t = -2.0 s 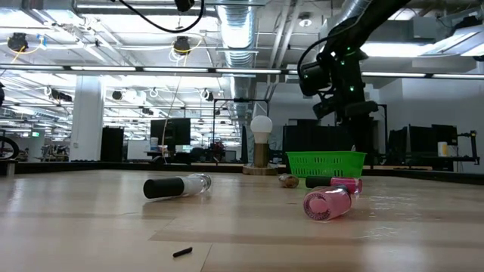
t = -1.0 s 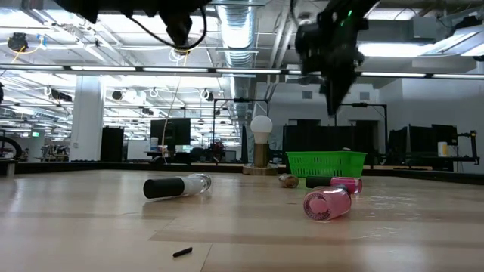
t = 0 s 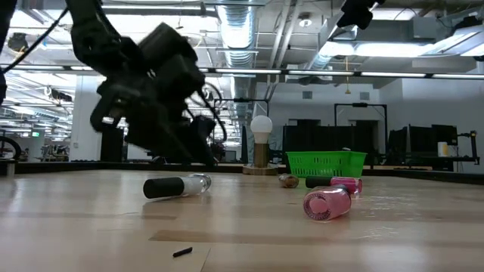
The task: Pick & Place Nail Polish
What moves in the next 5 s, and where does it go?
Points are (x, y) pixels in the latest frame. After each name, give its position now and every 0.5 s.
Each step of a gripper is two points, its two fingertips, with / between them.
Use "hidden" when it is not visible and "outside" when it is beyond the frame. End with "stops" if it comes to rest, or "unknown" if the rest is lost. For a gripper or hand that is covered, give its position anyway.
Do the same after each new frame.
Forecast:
clear nail polish bottle: (197, 182) (205, 182) (210, 174) hidden hidden hidden hidden hidden hidden hidden hidden
robot's left gripper: (211, 164)/(189, 162) (206, 190)/(187, 191) (200, 193)/(196, 193) (225, 83)/(225, 81) outside outside outside outside outside outside outside
robot's right gripper: (343, 13)/(339, 27) (338, 17)/(334, 31) (332, 14)/(329, 27) outside/(303, 4) outside outside outside outside outside outside outside

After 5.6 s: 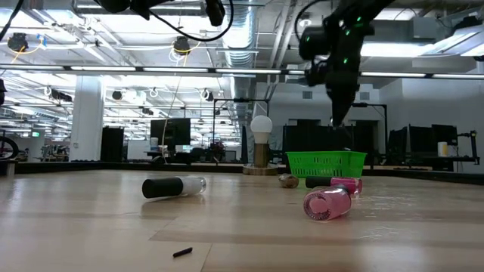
clear nail polish bottle: (340, 127) (345, 150) hidden hidden hidden hidden hidden hidden hidden hidden hidden
white nail polish bottle with black cap: (174, 187) (174, 187) (174, 187) (174, 187) (177, 187) (187, 186) (208, 116) hidden hidden hidden hidden
robot's left gripper: outside outside (238, 19)/outside (207, 91)/(212, 71) (172, 185)/(179, 183) (159, 214)/(161, 215) (193, 138)/(196, 136) (203, 12)/(205, 7) outside outside outside
robot's right gripper: (336, 125)/(336, 126) (342, 156)/(342, 155) (333, 136)/(334, 134) (325, 86)/(329, 86) (327, 80)/(331, 81) (328, 80)/(331, 81) (316, 68)/(318, 74) (286, 13)/(284, 26) outside outside outside

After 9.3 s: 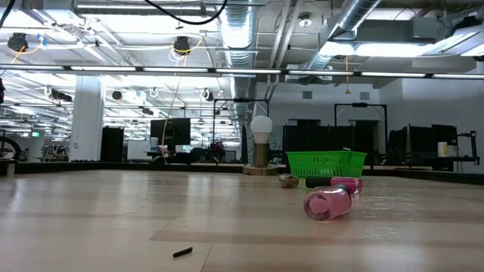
white nail polish bottle with black cap: hidden (305, 60) (310, 97) (324, 105) (330, 124) hidden hidden hidden hidden hidden hidden
robot's left gripper: outside outside outside outside outside outside outside outside outside (161, 9)/outside (171, 36)/(171, 31)
robot's right gripper: outside (303, 49)/(304, 51) (303, 89)/(304, 91) (320, 94)/(322, 95) (325, 122)/(326, 123) (327, 128)/(330, 129) (320, 122)/(328, 125) (291, 61)/(298, 68) outside outside outside/(336, 7)

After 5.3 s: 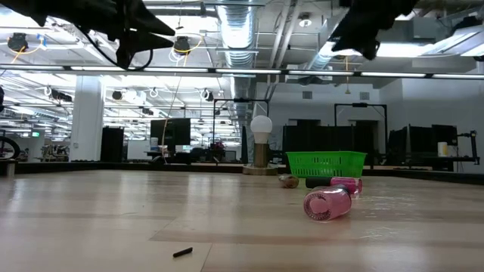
magenta nail polish bottle with black cap: (334, 184) (334, 184) (321, 184) (311, 183) (316, 183) (317, 183) (318, 183) (310, 160) (311, 136) (320, 124) hidden
brown nail polish bottle with black cap: (289, 181) (289, 181) (288, 181) (286, 181) (282, 180) (279, 179) stops
robot's left gripper: (173, 45)/(175, 36) (173, 47)/(175, 30) (172, 50)/(175, 29) (173, 47)/(174, 26) (173, 47)/(174, 26) (168, 36)/(168, 15) (147, 42)/(144, 23) (138, 56)/(135, 44) (136, 74)/(134, 66) (136, 79)/(134, 71) (136, 82)/(135, 74)
robot's right gripper: (332, 35)/(332, 48) (344, 130)/(349, 138) (334, 189)/(340, 187) (345, 201)/(346, 200) (343, 187)/(343, 186) (305, 150)/(316, 156) (324, 195)/(333, 193) (330, 182)/(332, 182) (308, 112)/(310, 113) (329, 129)/(330, 129) (314, 132)/(320, 133)

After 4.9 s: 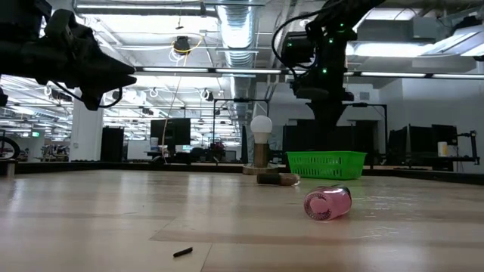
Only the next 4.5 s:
brown nail polish bottle with black cap: (278, 179) (278, 179) (278, 179) (280, 178) (288, 177) (290, 177) (287, 176) (289, 177) (283, 168) (268, 146)
robot's right gripper: (322, 136)/(328, 135) (277, 103)/(278, 111) (267, 153)/(266, 156) (266, 195)/(264, 191) (265, 182)/(265, 182) (273, 119)/(275, 120) (280, 161)/(289, 162) (292, 191)/(292, 188) (291, 189)/(291, 189) (266, 152)/(266, 153)

